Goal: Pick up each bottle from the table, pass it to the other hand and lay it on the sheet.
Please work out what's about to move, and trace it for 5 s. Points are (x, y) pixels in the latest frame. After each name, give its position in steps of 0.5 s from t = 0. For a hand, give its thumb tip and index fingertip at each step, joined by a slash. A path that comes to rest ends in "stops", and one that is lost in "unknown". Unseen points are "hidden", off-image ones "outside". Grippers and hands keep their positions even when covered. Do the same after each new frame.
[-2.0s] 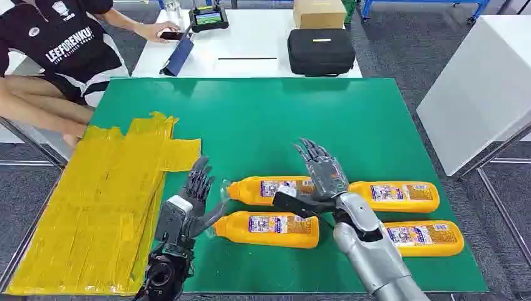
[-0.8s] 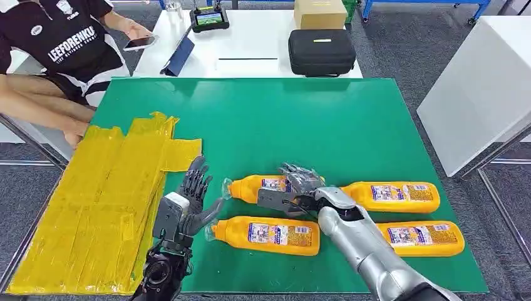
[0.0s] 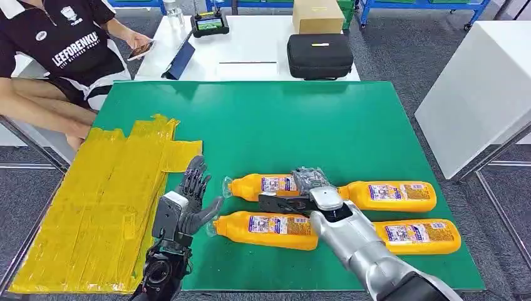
orange bottle: (276, 188) (277, 185) (281, 176) (290, 158) (267, 161) (231, 175) (224, 175) (217, 170) (212, 168) (191, 159) (169, 147)
left robot hand: (222, 198)/(201, 156) (220, 198)/(199, 158) (219, 199)/(199, 157) (221, 195)/(200, 147) (230, 189)/(210, 137) (241, 186)/(222, 128) (240, 185)/(222, 126) (230, 174)/(224, 138) (227, 170)/(213, 138) (202, 176)/(197, 132) (178, 184)/(191, 128)
right robot hand: (290, 202)/(293, 171) (290, 200)/(294, 170) (289, 195)/(299, 165) (289, 186)/(308, 154) (271, 193)/(288, 153) (248, 206)/(253, 163) (245, 208)/(248, 164) (239, 202)/(242, 158) (237, 206)/(245, 157) (245, 213)/(265, 156) (264, 217)/(290, 162)

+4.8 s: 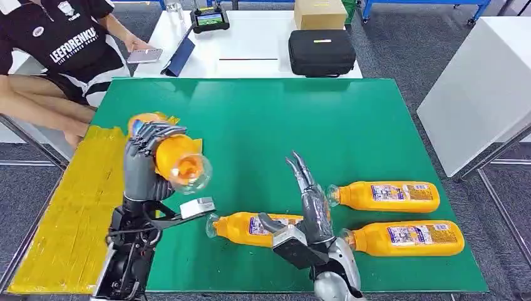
orange bottle: (167, 150) (173, 143) (156, 144) (142, 154) (149, 162) (154, 170) (155, 174) (156, 177) (155, 178) stops
orange bottle: (265, 231) (264, 230) (264, 229) (265, 229) (265, 229) (265, 229) (264, 229) (263, 229) (260, 228) (258, 220) (259, 215)
orange bottle: (386, 196) (383, 194) (383, 193) (383, 194) (383, 194) (383, 194) (383, 193) (382, 193) (376, 191) (370, 190) (369, 190)
orange bottle: (404, 239) (401, 236) (401, 235) (402, 236) (402, 236) (402, 236) (401, 235) (400, 235) (394, 231) (388, 229) (387, 229)
smartphone: (144, 56) (140, 56) (140, 42) (143, 26) (144, 29) (139, 32) (138, 35) (137, 39) (133, 44) (131, 52) (130, 53)
left robot hand: (172, 190)/(185, 129) (187, 175)/(200, 127) (178, 169)/(188, 130) (164, 170)/(169, 138) (166, 173)/(168, 141) (179, 180)/(170, 142) (189, 172)/(175, 136) (198, 165)/(180, 129) (205, 161)/(187, 119) (212, 153)/(182, 97) (211, 150)/(173, 85)
right robot hand: (261, 215)/(287, 159) (270, 221)/(294, 167) (274, 232)/(286, 179) (273, 246)/(273, 191) (272, 250)/(266, 197) (274, 251)/(266, 200) (275, 252)/(271, 204) (276, 253)/(276, 208) (272, 251)/(274, 208) (270, 242)/(273, 204) (271, 238)/(274, 200)
human hand on the right: (135, 52)/(155, 49) (131, 53)/(150, 50) (135, 38)/(151, 39) (143, 21)/(154, 29) (145, 22)/(154, 34) (141, 23)/(150, 37) (139, 28)/(147, 41) (136, 32)/(143, 45) (131, 38)/(139, 52) (129, 46)/(139, 59) (127, 46)/(137, 60)

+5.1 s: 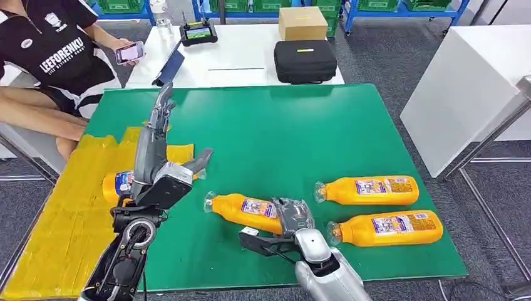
orange bottle: (259, 214) (261, 212) (273, 195) (293, 169) (282, 164) (263, 165) (245, 171) (225, 185) (217, 187) (217, 188) (211, 185)
orange bottle: (369, 190) (372, 193) (375, 195) (379, 197) stops
orange bottle: (387, 229) (391, 232) (394, 235) (398, 238) stops
smartphone: (129, 52) (130, 53) (135, 54) (141, 51) (143, 52) (145, 53) stops
left robot hand: (211, 150)/(171, 83) (208, 157)/(169, 91) (218, 170)/(190, 108) (235, 190)/(224, 134) (241, 198)/(233, 145) (244, 203)/(235, 152) (242, 200)/(229, 154) (238, 198)/(231, 146) (234, 200)/(230, 148) (235, 200)/(236, 166) (230, 191)/(223, 163)
right robot hand: (271, 238)/(274, 200) (274, 236)/(277, 199) (280, 223)/(292, 187) (290, 201)/(315, 166) (283, 198)/(307, 161) (271, 201)/(290, 160) (257, 208)/(270, 165) (242, 217)/(249, 172) (237, 218)/(242, 172) (237, 220)/(243, 175) (237, 220)/(248, 174)
human hand on the left: (86, 133)/(80, 148) (86, 133)/(80, 148) (86, 132)/(80, 146) (86, 129)/(80, 144) (83, 132)/(78, 146) (80, 137)/(76, 151) (79, 136)/(72, 152) (81, 131)/(73, 148) (82, 130)/(75, 146) (88, 115)/(82, 129) (83, 125)/(76, 140)
human hand on the right: (127, 46)/(137, 60) (124, 36)/(138, 56) (126, 36)/(142, 50) (132, 41)/(147, 44) (129, 45)/(151, 43) (128, 48)/(154, 44) (131, 50)/(151, 48) (137, 44)/(149, 47) (134, 46)/(143, 53) (132, 45)/(146, 47) (132, 46)/(142, 48)

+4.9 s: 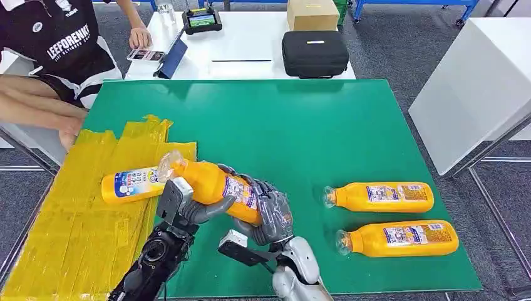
orange bottle: (153, 181) (153, 181) (153, 181) (153, 181) (153, 181) (153, 181) (183, 178) (220, 174) (247, 169) (225, 141) (176, 71)
orange bottle: (217, 190) (188, 168) (155, 152) (136, 144) (85, 165) (83, 164) (107, 137) (135, 106) (165, 87) (202, 110) (222, 91)
left robot hand: (234, 198)/(230, 168) (216, 162)/(197, 145) (163, 185)/(163, 131) (150, 170)/(152, 127) (108, 179)/(100, 144) (95, 183)/(77, 141) (125, 184)/(99, 140) (165, 185)/(130, 141) (197, 186)/(155, 143) (197, 188)/(154, 148) (197, 191)/(155, 151)
right robot hand: (235, 220)/(242, 175) (245, 218)/(270, 168) (292, 220)/(334, 175) (298, 233)/(345, 179) (278, 234)/(316, 168) (272, 228)/(306, 159) (320, 226)/(343, 162) (379, 226)/(389, 168) (426, 224)/(426, 171) (421, 215)/(418, 163) (396, 208)/(393, 164)
human hand on the left: (84, 124)/(76, 139) (81, 131)/(75, 146) (80, 135)/(72, 151) (60, 158)/(50, 171) (80, 71)/(82, 64) (77, 120)/(57, 131) (103, 134)/(84, 150) (138, 129)/(128, 143) (175, 130)/(171, 144) (195, 129)/(192, 153) (138, 64)/(160, 87)
human hand on the right: (132, 47)/(142, 48) (133, 46)/(144, 47) (135, 46)/(150, 50) (131, 47)/(151, 50) (133, 47)/(150, 50) (132, 47)/(149, 51) (134, 47)/(151, 50) stops

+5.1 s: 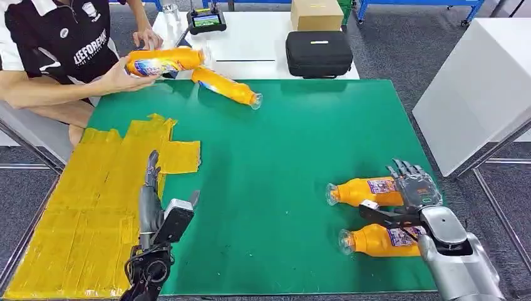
orange bottle: (168, 62) (166, 78) stops
orange bottle: (382, 191) (380, 191) (382, 193) (375, 179) (368, 165) (347, 158) (305, 162) (263, 167) (233, 170) (223, 173) (220, 173)
left robot hand: (197, 191)/(155, 151) (197, 192)/(154, 153) (199, 193)/(157, 155) (209, 193)/(170, 151) (219, 194)/(182, 148) (228, 194)/(195, 144) (236, 196)/(207, 140) (244, 197)/(220, 136) (246, 195)/(225, 132) (244, 191)/(224, 133) (243, 188)/(230, 140)
right robot hand: (390, 210)/(387, 167) (385, 209)/(380, 171) (387, 208)/(385, 177) (373, 196)/(384, 166) (360, 184)/(384, 154) (337, 180)/(367, 149) (299, 188)/(326, 154) (261, 196)/(285, 160) (238, 201)/(257, 164) (232, 204)/(247, 166) (229, 205)/(243, 164)
human hand on the left: (130, 57)/(158, 77) (160, 96)/(174, 113) (167, 100)/(176, 115) (139, 107)/(143, 122) (112, 114)/(110, 129) (94, 121)/(89, 135) (90, 127)/(85, 141) (86, 133)/(81, 147) (85, 132)/(78, 147) (90, 120)/(84, 135) (91, 110)/(85, 129)
human hand on the right: (137, 46)/(154, 49) (138, 48)/(154, 50) (140, 51)/(157, 52) (142, 48)/(160, 48) (145, 46)/(163, 45) (146, 44)/(165, 43) (148, 45)/(167, 44) (149, 45)/(168, 45) (150, 46)/(170, 45) (148, 48)/(166, 46) (134, 55)/(150, 52)

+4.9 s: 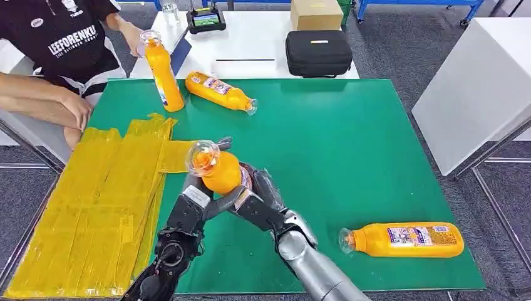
orange bottle: (220, 172) (220, 175) (211, 173) (177, 162) (152, 155) (142, 162) (146, 155) (148, 150) (148, 152) (149, 147) (135, 121)
left robot hand: (243, 188)/(230, 139) (242, 189)/(228, 146) (231, 190)/(220, 148) (203, 178)/(193, 135) (183, 167)/(177, 130) (170, 176)/(173, 144) (181, 176)/(174, 139) (189, 172)/(175, 133) (189, 162)/(164, 126) (189, 163)/(153, 124) (189, 163)/(154, 124)
right robot hand: (230, 204)/(244, 165) (226, 211)/(238, 159) (235, 213)/(254, 154) (268, 213)/(303, 155) (300, 215)/(343, 160) (312, 214)/(337, 163) (320, 227)/(334, 174) (339, 246)/(343, 190) (389, 266)/(390, 213) (420, 265)/(426, 221) (419, 262)/(430, 224)
human hand on the right: (134, 55)/(150, 52) outside outside (30, 107)/(40, 125) (32, 107)/(42, 122) (32, 108)/(41, 123) (33, 108)/(42, 123) (36, 109)/(44, 120) (73, 118)/(67, 129) (131, 129)/(105, 144) (147, 108)/(113, 119)

